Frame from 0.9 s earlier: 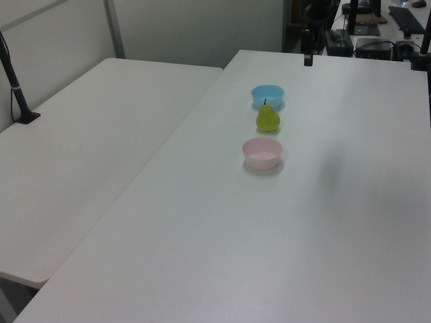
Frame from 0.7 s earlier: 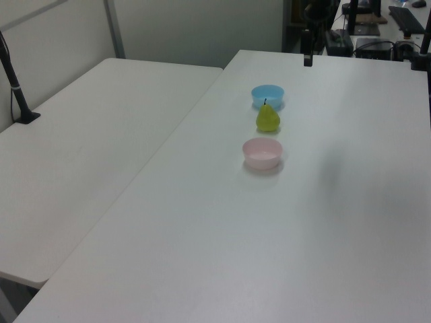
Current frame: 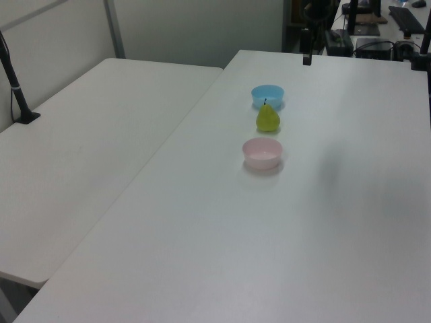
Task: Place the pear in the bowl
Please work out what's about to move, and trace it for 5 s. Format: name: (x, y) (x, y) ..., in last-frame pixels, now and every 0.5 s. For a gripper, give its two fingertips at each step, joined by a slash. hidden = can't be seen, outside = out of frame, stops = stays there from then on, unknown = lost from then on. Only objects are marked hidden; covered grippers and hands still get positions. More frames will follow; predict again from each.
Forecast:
green pear: (268, 118) (268, 118) (268, 118) (268, 118) (268, 118) (269, 118) (267, 116) (277, 94) (272, 115) (268, 128) (266, 139)
gripper: (317, 50)/(307, 65) (306, 54)/(299, 66) (295, 69)/(287, 81) (283, 89)/(275, 103) (275, 105)/(268, 119) (273, 112)/(266, 124) (270, 112)/(266, 121) (280, 91)/(275, 100) (275, 112)/(269, 122) (272, 128)/(265, 138) (269, 137)/(262, 148)

